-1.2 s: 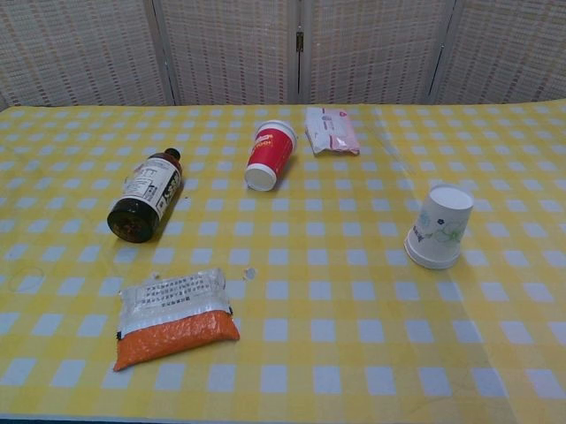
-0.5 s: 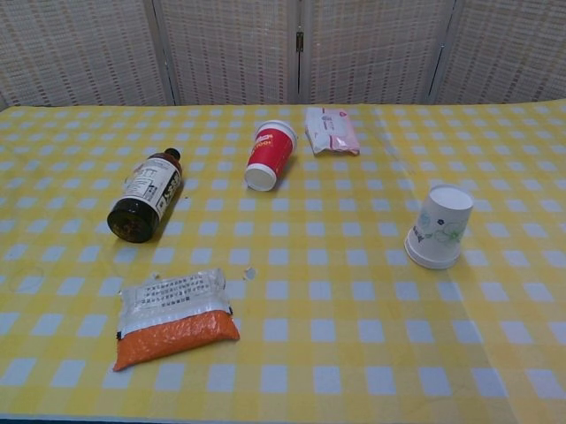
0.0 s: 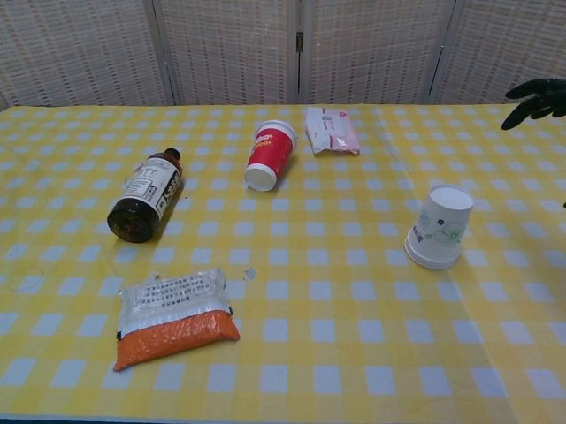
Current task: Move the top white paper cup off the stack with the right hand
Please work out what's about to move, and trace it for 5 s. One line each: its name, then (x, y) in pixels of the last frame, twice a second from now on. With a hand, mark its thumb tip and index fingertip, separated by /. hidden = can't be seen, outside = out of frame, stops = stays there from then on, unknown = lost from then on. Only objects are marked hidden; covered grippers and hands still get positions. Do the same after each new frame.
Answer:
white paper cup with green flower print: (440, 224) (440, 224) (440, 224) (440, 224) (443, 209) (445, 171) (407, 175) (373, 216) (373, 223) (375, 224) (374, 230)
right robot hand: (563, 206)/(502, 128) (484, 208)/(437, 160) (470, 214)/(429, 178) (463, 213)/(430, 187) (467, 197)/(433, 171) (474, 158)/(436, 129) (435, 161)/(397, 133) (392, 204)/(360, 180) (391, 212)/(359, 187) (393, 213)/(361, 189) (397, 196)/(361, 170)

